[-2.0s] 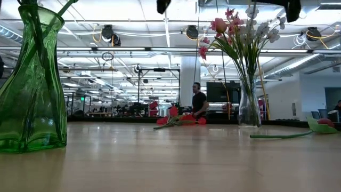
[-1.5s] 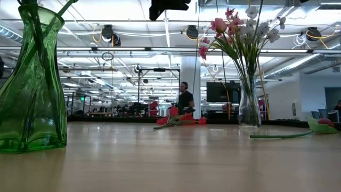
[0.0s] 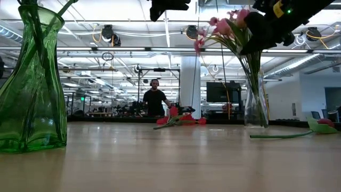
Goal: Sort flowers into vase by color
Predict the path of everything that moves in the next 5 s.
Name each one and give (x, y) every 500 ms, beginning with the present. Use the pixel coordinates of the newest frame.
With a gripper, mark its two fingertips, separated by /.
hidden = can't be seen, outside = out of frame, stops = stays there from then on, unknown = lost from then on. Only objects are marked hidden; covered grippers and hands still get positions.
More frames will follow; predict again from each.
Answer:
pink tulip: (247, 49) (248, 50) (250, 51) (252, 51) (254, 52) (259, 53) (265, 54) (269, 54) stops
robot's left gripper: (188, 8)/(189, 1) (185, 9)/(187, 2) (184, 11)/(186, 5) (184, 11)/(186, 5) (184, 11)/(186, 5) (183, 12)/(186, 6) (182, 17)/(185, 12) (187, 38)/(190, 34) (186, 41)/(190, 37) (174, 57)/(179, 54) (177, 86)/(182, 84)
robot's right gripper: (242, 54)/(242, 54) (242, 50)/(245, 51) (248, 12)/(251, 19) (253, 19)/(256, 23) (256, 39)/(259, 41) (281, 48)/(281, 52) (280, 30)/(278, 38) (312, 37)/(309, 45) (325, 6)/(320, 21) outside (339, 34)/(339, 42)

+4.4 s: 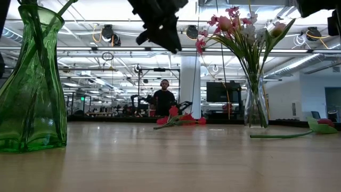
red blossom sprig: (179, 119) (179, 119) (179, 119) (179, 119) (168, 97) (156, 76) (145, 54) (133, 33) (121, 12) (125, 11) (129, 11)
robot's left gripper: (178, 50)/(182, 47) (177, 80)/(182, 78) (175, 97)/(181, 95) (169, 107)/(177, 105) (166, 128)/(173, 127) (155, 110)/(156, 110) (142, 55)/(142, 55) (116, 40)/(116, 40) (111, 19)/(111, 18) outside outside
robot's right gripper: outside (340, 33)/(340, 42) (329, 36)/(329, 44) (322, 38)/(323, 46) (316, 36)/(317, 44) (303, 35)/(305, 44) (277, 49)/(278, 57) (228, 53)/(233, 64) (180, 26)/(187, 39) outside outside

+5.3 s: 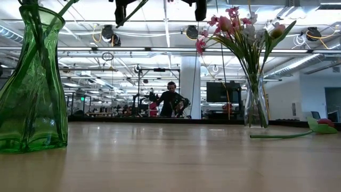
red blossom sprig: (134, 11) (142, 12) (143, 12) (158, 16) (200, 15) hidden hidden hidden (47, 19) (66, 43) (80, 53)
green glass vase: (33, 86) (33, 86) (33, 86) (33, 86) (33, 86) (33, 86) (34, 87) (36, 87) (37, 87) (61, 89) (75, 90)

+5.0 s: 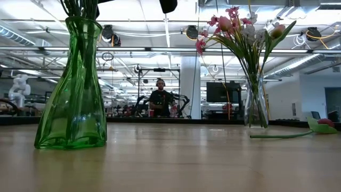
pink tulip: (269, 54) (269, 54) (269, 54) (269, 54) (269, 54) (269, 54) (269, 54) (269, 54) (269, 54) (268, 54) (259, 53)
clear glass vase: (256, 102) (256, 102) (256, 102) (256, 102) (256, 102) (256, 102) (256, 102) (256, 102) (256, 102) (254, 102) (246, 102)
red tulip: (306, 130) (306, 130) (306, 130) (306, 130) (306, 130) (304, 129) (300, 129) (298, 129) (297, 129) (296, 128) (291, 127)
robot's left gripper: outside outside (116, 0)/outside (114, 7)/outside (114, 7)/outside (112, 11)/(110, 3) (112, 11)/(111, 3) (108, 20)/(106, 14) (92, 40)/(86, 34) (89, 57)/(85, 53) (88, 62)/(83, 58)
robot's right gripper: outside outside outside/(179, 16) (253, 62)/(272, 65) (292, 110)/(314, 110) (306, 123)/(328, 124) (303, 138)/(319, 139) (306, 139)/(307, 139) (302, 137)/(302, 137) (301, 137)/(301, 137) (297, 136)/(297, 136)

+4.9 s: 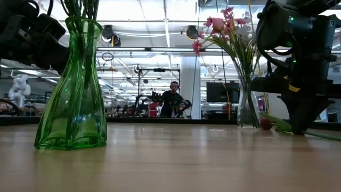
pink tulip: (261, 53) (250, 52) stops
clear glass vase: (248, 102) (237, 102) stops
red tulip: (292, 127) (288, 123) (281, 76) hidden hidden hidden hidden (87, 19) (87, 27) (86, 41) (85, 54)
robot's right gripper: (298, 136)/(298, 136) (308, 134)/(308, 134) (322, 87)/(322, 87) outside outside outside outside outside outside outside outside

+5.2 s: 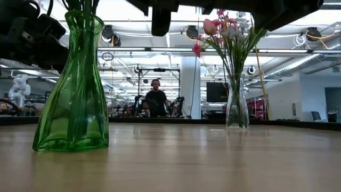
red blossom sprig: (80, 59) (87, 61) (92, 63) stops
red tulip: (85, 60) (90, 63) (96, 67) stops
green glass vase: (76, 89) (83, 90) (90, 91) stops
robot's right gripper: outside outside outside (211, 37)/(207, 43) (245, 60)/(241, 66) (261, 65)/(256, 72) (263, 61)/(260, 67) (267, 60)/(263, 66) stops

